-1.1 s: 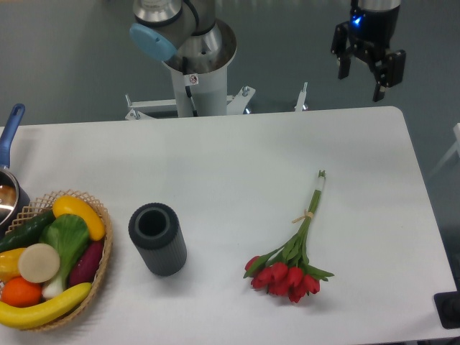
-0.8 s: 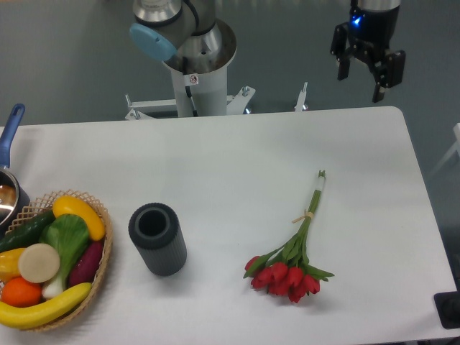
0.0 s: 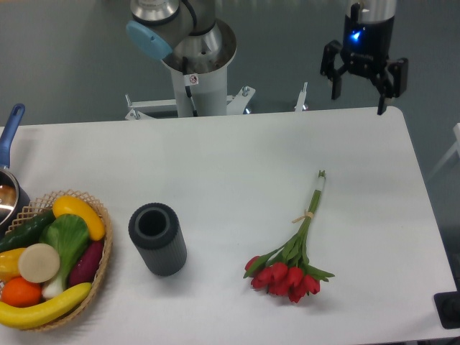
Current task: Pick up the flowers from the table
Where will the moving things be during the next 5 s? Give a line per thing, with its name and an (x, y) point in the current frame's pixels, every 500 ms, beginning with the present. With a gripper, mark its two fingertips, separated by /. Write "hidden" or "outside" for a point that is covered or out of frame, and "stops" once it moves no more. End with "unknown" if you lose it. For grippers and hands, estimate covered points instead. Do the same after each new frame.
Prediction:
gripper: (377, 114)/(335, 100) (367, 135)/(322, 123) (358, 180)/(316, 166) (341, 212)/(303, 195) (329, 223)/(294, 206) (324, 233)/(290, 217) (321, 244)/(286, 227) (313, 245)/(284, 231) (308, 244)/(288, 234) (306, 243)/(293, 236) (304, 242)/(293, 236)

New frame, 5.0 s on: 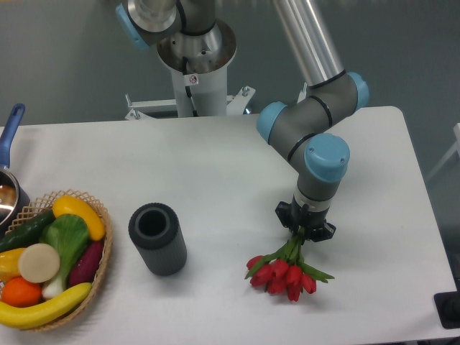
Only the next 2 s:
bunch of red tulips: (293, 251) (296, 250) (294, 238) (287, 219) (280, 201)
gripper: (304, 242)/(293, 236) (307, 241)/(297, 236) (308, 237)/(298, 233) (288, 223)/(276, 219) (287, 209)/(274, 204)

